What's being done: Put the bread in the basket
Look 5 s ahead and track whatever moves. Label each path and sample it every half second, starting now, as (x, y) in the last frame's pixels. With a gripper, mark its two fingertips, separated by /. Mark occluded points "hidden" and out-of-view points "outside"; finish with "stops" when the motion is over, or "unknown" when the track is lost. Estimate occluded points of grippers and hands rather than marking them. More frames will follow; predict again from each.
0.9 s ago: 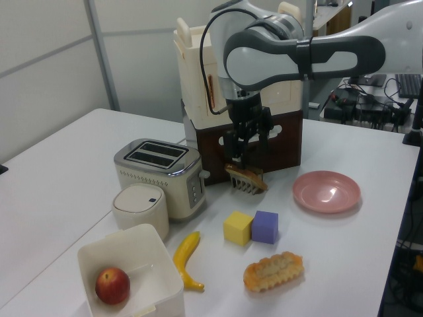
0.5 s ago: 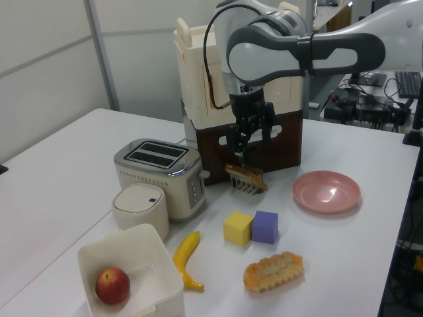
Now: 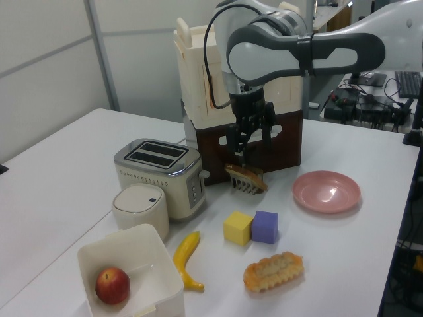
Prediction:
golden ridged bread: (274, 271) (274, 271) (274, 271) (274, 271) (274, 271) (274, 271) (274, 271) (269, 266) (245, 243) hidden hidden
gripper: (267, 145)/(245, 163) (265, 144)/(243, 161) (264, 148)/(244, 166) (261, 166)/(261, 184) (258, 201)/(268, 217) (258, 231)/(271, 251) (266, 256)/(281, 278) (271, 270)/(278, 282) (240, 242)/(241, 254) (210, 314)/outside outside

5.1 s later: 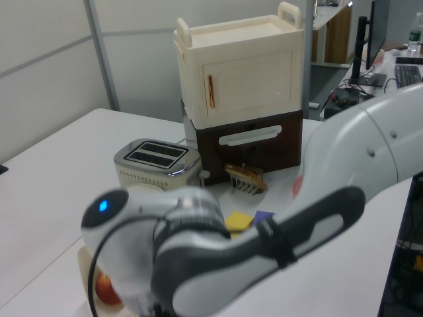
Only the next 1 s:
gripper: outside (238, 199)/(216, 229) (271, 147)/(252, 167)

